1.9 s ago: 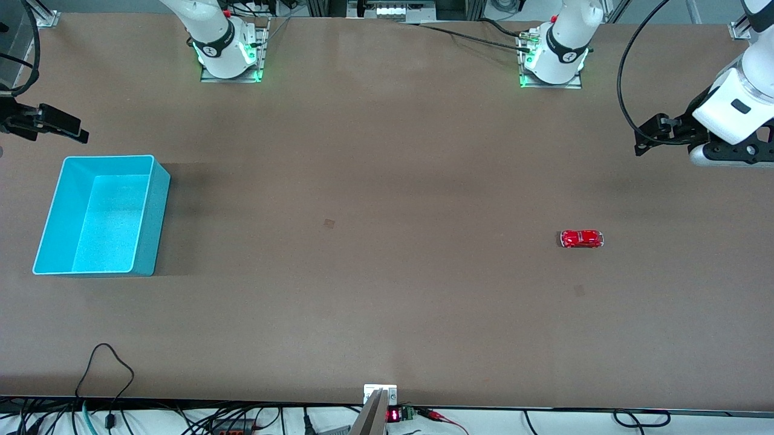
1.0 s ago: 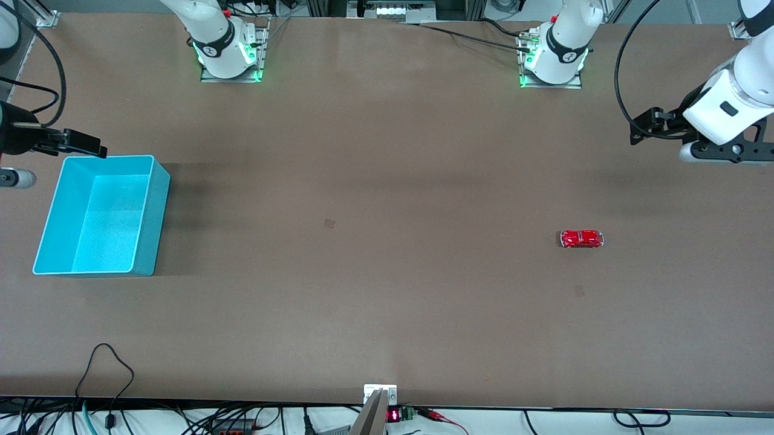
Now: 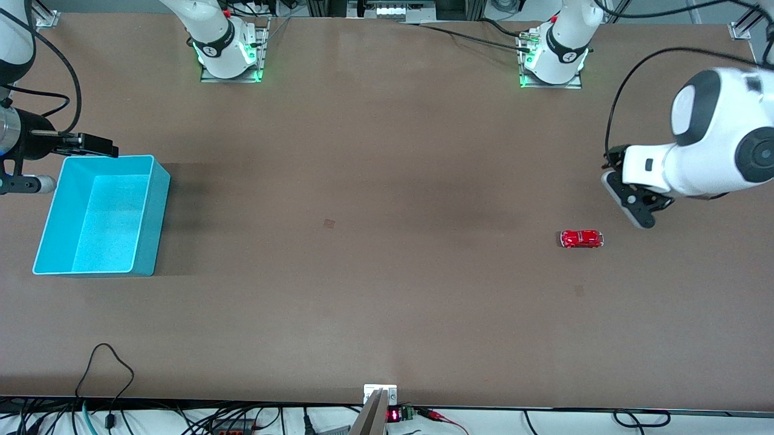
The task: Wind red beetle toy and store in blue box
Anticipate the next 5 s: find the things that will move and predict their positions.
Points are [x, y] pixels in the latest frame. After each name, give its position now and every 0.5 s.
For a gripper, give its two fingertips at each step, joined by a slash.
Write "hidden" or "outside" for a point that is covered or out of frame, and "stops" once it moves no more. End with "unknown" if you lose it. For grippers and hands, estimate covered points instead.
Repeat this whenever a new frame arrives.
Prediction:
red beetle toy car: [580, 239] [580, 239] [580, 239] [580, 239] [588, 239] [631, 236] [639, 236] [512, 239] [375, 243] [255, 247] [210, 247]
robot's left gripper: [607, 165]/[632, 195] [591, 200]/[603, 232] [586, 217]/[594, 248] [586, 231]/[589, 245] [591, 231]/[594, 244] [635, 228]/[638, 242] [646, 224]/[651, 242] [654, 211]/[663, 243] [659, 193]/[677, 224] [659, 182]/[681, 213] [656, 182]/[678, 213]

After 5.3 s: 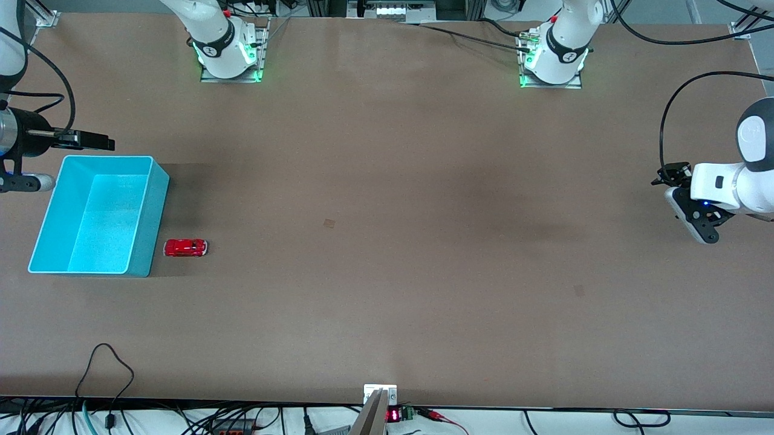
red beetle toy car: [186, 248] [186, 248] [186, 248] [186, 248] [186, 248] [186, 248] [186, 248] [186, 248] [186, 248] [185, 247] [166, 240]
robot's left gripper: [656, 182]/[678, 213] [634, 175]/[665, 198] [619, 166]/[660, 178] [647, 171]/[697, 174] [644, 150]/[694, 153] [639, 143]/[688, 147] [630, 140]/[680, 145] [632, 141]/[682, 146] [632, 142]/[682, 147] stops
robot's right gripper: [70, 143]/[111, 145] [82, 160]/[121, 158] [107, 208]/[135, 181] [146, 239]/[158, 205] [164, 254]/[170, 221] [174, 257]/[180, 226] [179, 258]/[184, 227] [183, 260]/[188, 229] [186, 260]/[190, 231] [188, 255]/[190, 239] [193, 259]/[202, 243]

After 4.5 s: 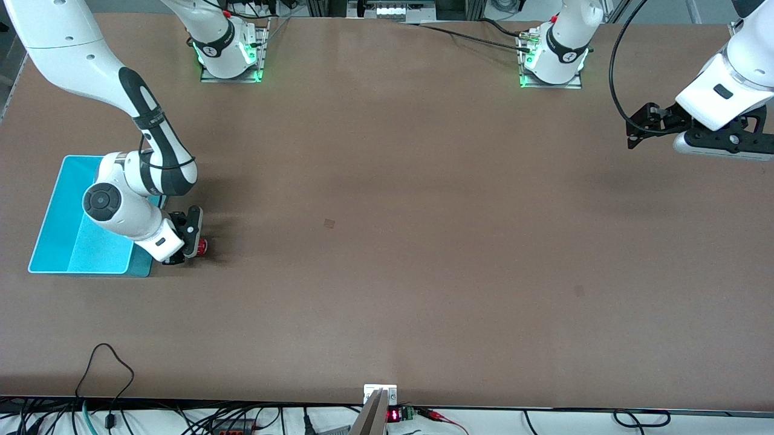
red beetle toy car: [186, 248] [167, 240] [147, 233] [105, 211] [98, 197] [111, 192] [120, 184] stops
robot's right gripper: [188, 255]/[190, 239] [194, 259]/[203, 244] [148, 239]/[166, 228] [97, 212]/[117, 208] [90, 203]/[108, 203] [107, 194]/[123, 195] [112, 187]/[127, 188] [114, 189]/[130, 190] [101, 190]/[132, 193] [64, 198]/[100, 200] [31, 185]/[75, 184]

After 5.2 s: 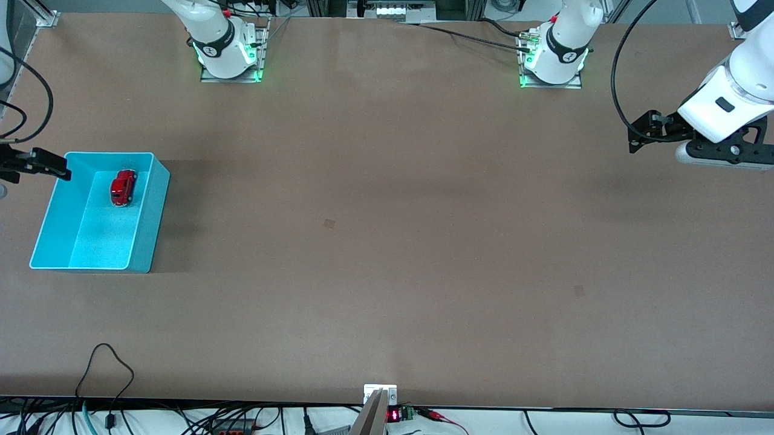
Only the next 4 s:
robot's right gripper: [21, 179]/[68, 177] [11, 154]/[62, 149] [22, 147]/[70, 148] [33, 141]/[81, 144] [45, 143]/[91, 146] [44, 143]/[90, 146] [49, 143]/[97, 145] stops

